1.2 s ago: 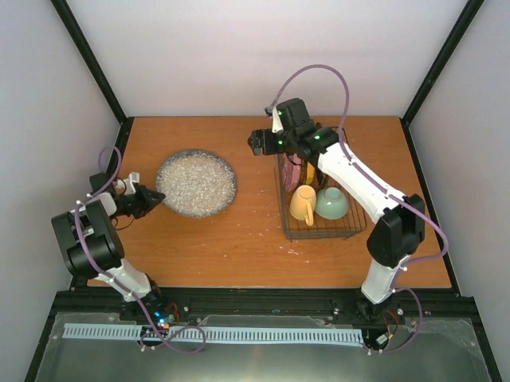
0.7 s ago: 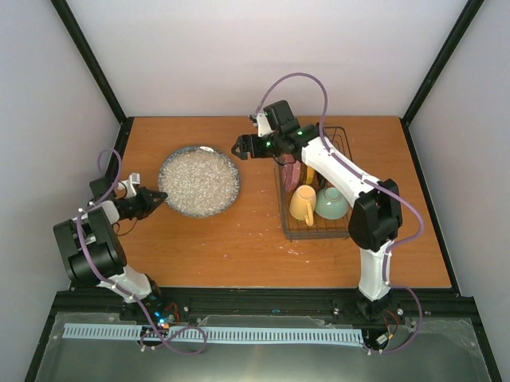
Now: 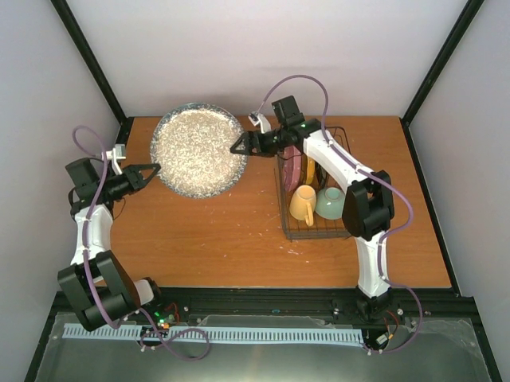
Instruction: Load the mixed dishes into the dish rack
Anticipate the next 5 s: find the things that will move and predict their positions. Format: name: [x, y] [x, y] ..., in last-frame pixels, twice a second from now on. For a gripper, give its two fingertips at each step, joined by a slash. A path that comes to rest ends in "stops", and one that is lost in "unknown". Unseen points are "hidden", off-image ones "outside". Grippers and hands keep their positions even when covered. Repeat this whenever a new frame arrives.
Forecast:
large speckled plate: [198, 150] [198, 152] [206, 147] [236, 124] [305, 97] [351, 99] [354, 116] [349, 132] [343, 147] [339, 153] [340, 153]
robot's left gripper: [159, 166]/[159, 166] [157, 166]/[158, 166] [151, 168]/[161, 161] [128, 163]/[148, 154] [129, 170]/[149, 159] [131, 172]/[150, 162] stops
robot's right gripper: [231, 152]/[245, 153] [225, 156]/[225, 156] [227, 155]/[228, 156] [251, 132]/[253, 132] [324, 107]/[328, 107] [369, 119]/[373, 119] [361, 148]/[365, 148] [360, 157]/[363, 157] [352, 159]/[355, 159] [347, 160]/[351, 160] [339, 150]/[362, 152]

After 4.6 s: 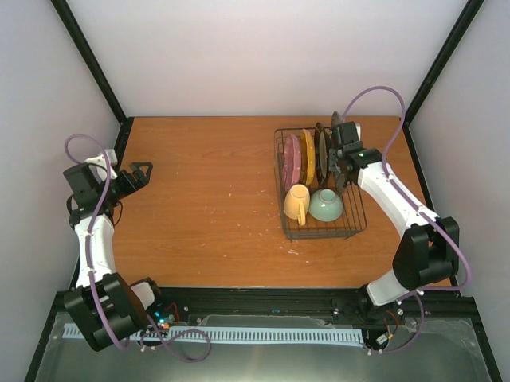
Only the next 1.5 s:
robot's left gripper: [131, 175]/[151, 164] [131, 175]/[151, 165] [135, 174]/[154, 165] [148, 156]/[173, 154]
robot's right gripper: [344, 157]/[353, 157] [340, 147]/[365, 149] [362, 123]/[400, 132] [365, 145]/[404, 154]

